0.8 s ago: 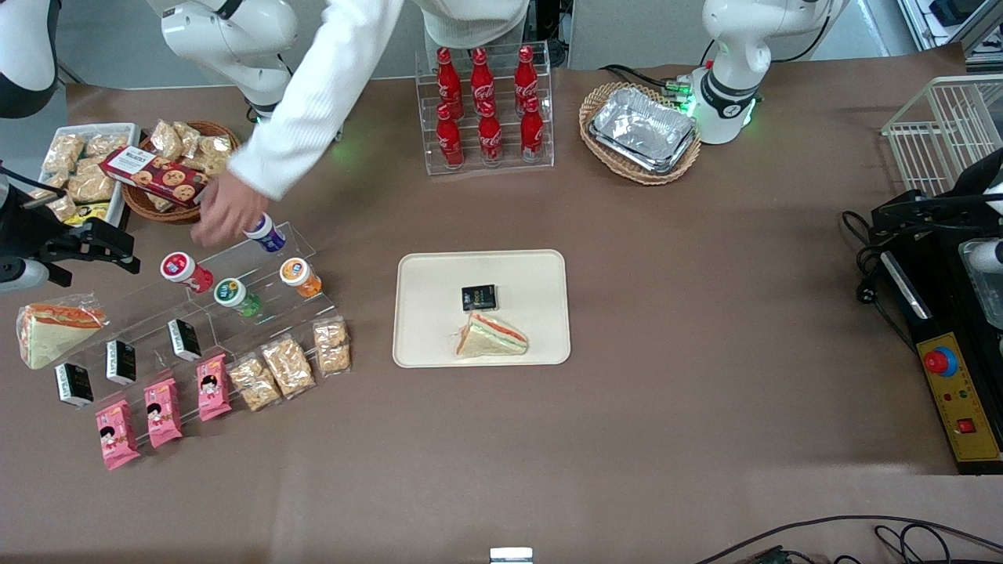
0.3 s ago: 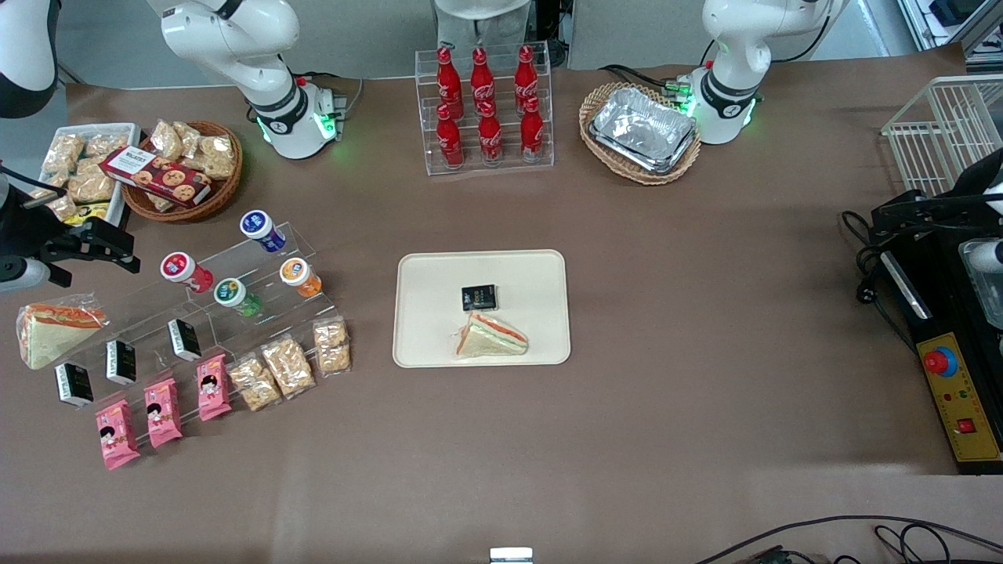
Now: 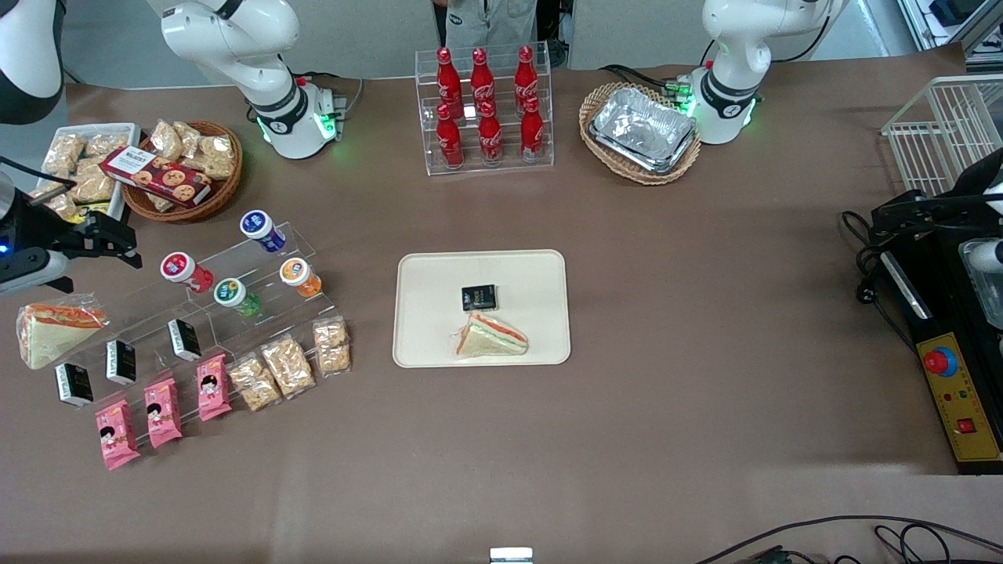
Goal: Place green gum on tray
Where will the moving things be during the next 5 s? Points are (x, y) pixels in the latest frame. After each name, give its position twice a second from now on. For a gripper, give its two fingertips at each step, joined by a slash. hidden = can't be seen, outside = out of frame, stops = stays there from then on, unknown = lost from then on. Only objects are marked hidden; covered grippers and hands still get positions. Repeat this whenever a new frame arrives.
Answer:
green gum bottle with white lid: (237, 296) (237, 296) (237, 296) (237, 296) (237, 296) (237, 296) (234, 298) (230, 287) (225, 271) (220, 255) (299, 245)
gripper: (77, 286)/(140, 263) (129, 299)/(183, 279) (178, 307)/(226, 289) (201, 307)/(246, 289) (213, 307)/(256, 289) (216, 306)/(257, 288) (225, 304)/(251, 294) (196, 312)/(224, 300) (154, 293)/(185, 280) (165, 259)/(198, 248) (284, 237)/(317, 233)

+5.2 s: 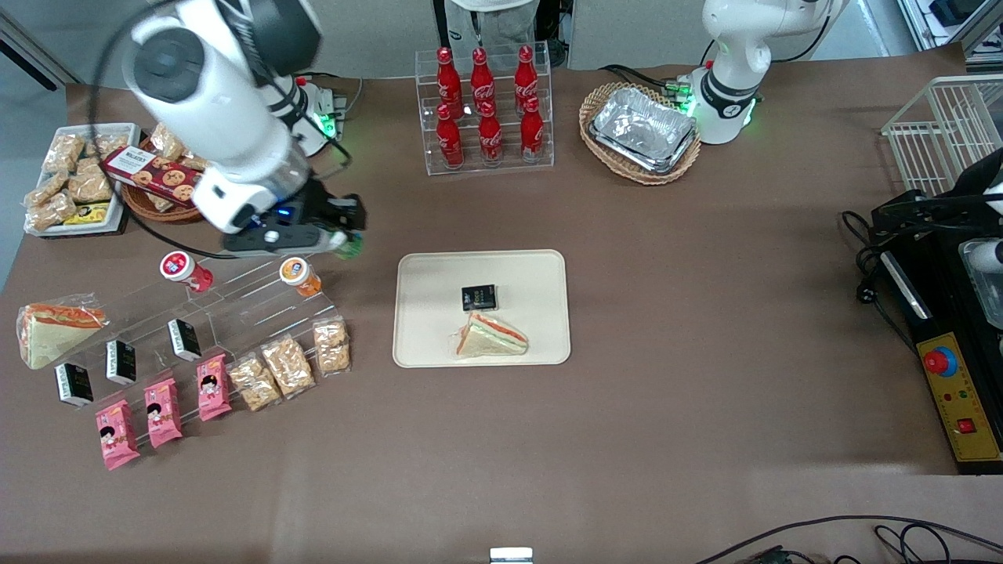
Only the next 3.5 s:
green gum bottle with white lid: (340, 243) (394, 259) (420, 272) stops
gripper: (322, 239)/(354, 237) (394, 257)/(421, 257) (409, 270)/(432, 271) (414, 279)/(437, 281) (407, 277)/(446, 281) (398, 266)/(440, 271) (373, 215)/(426, 218) (277, 235)/(336, 230)

